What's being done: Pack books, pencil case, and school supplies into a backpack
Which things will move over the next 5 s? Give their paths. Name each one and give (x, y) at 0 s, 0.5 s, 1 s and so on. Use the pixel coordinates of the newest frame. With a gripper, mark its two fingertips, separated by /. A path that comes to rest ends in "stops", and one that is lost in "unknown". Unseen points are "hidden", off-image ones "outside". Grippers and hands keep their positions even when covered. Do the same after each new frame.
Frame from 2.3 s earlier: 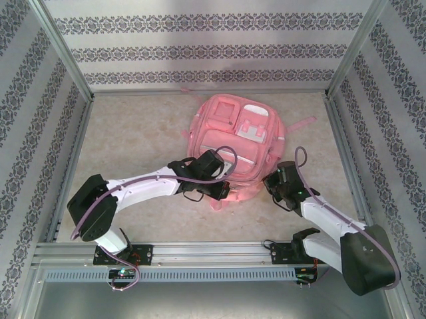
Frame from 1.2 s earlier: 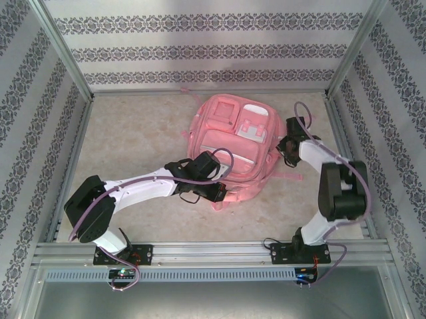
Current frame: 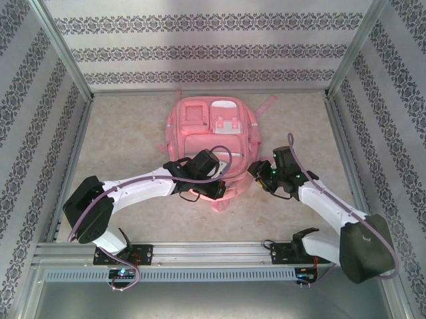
pink backpack: (213, 147) (213, 147) (213, 147) (213, 147) (213, 147) (213, 147) (214, 146) (215, 146) (216, 146) (220, 146) (222, 146)
robot's left gripper: (226, 193)/(226, 194) (226, 193)/(226, 194) (225, 194)/(225, 194) (225, 193)/(225, 193) (224, 191)/(224, 191) (218, 194)/(219, 194) (213, 194)/(213, 194) (210, 194)/(211, 194) (218, 194)/(218, 194) (237, 192)/(237, 192) (243, 194)/(243, 194)
robot's right gripper: (247, 171)/(254, 179) (239, 173)/(244, 180) (240, 173)/(243, 177) (241, 174)/(242, 175) (243, 174)/(243, 174) (243, 174)/(243, 174) (245, 172)/(245, 173) (252, 168)/(252, 168) (252, 156)/(259, 164) (248, 176)/(256, 185) (248, 177)/(254, 185)

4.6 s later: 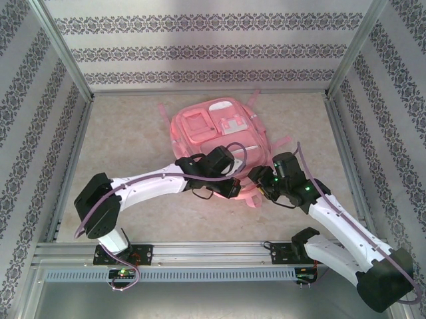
pink backpack: (222, 146) (222, 146) (222, 146) (223, 146) (225, 146) (227, 147) (228, 147) stops
robot's left gripper: (241, 193)/(241, 193) (243, 194)/(243, 194) (237, 196)/(238, 196) (229, 197)/(229, 197) (220, 196)/(220, 196) (212, 195)/(212, 195) (216, 194)/(216, 194) (224, 197)/(224, 197) (228, 196)/(228, 196) (227, 196)/(227, 197) (217, 193)/(217, 193)
robot's right gripper: (248, 177)/(255, 186) (248, 178)/(253, 184) (250, 181)/(251, 181) (252, 180)/(253, 181) (258, 178)/(258, 179) (262, 178)/(263, 179) (264, 168)/(270, 175) (257, 174)/(264, 184) (246, 184)/(250, 190) (251, 185)/(251, 185) (255, 181)/(255, 182)

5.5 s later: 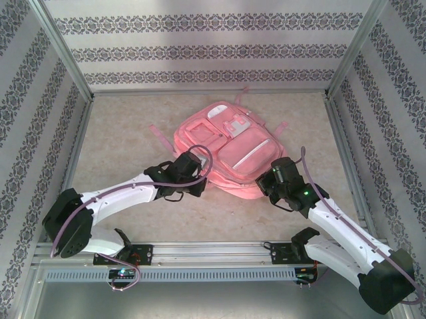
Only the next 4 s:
pink backpack: (230, 148) (227, 148) (214, 153) (202, 157) stops
robot's left gripper: (205, 185)/(206, 185) (198, 180)/(198, 180) (172, 173)/(173, 173) (155, 163)/(155, 163) (141, 161)/(156, 151) (123, 142)/(146, 135) (119, 164)/(142, 162) (128, 155)/(150, 155) (131, 147)/(153, 147)
robot's right gripper: (256, 181)/(257, 182) (247, 177)/(255, 185) (249, 169)/(269, 178) (248, 169)/(268, 175) (252, 167)/(273, 171) (253, 155)/(277, 152) (265, 144)/(290, 140) (276, 149)/(299, 149) (273, 143)/(295, 142)

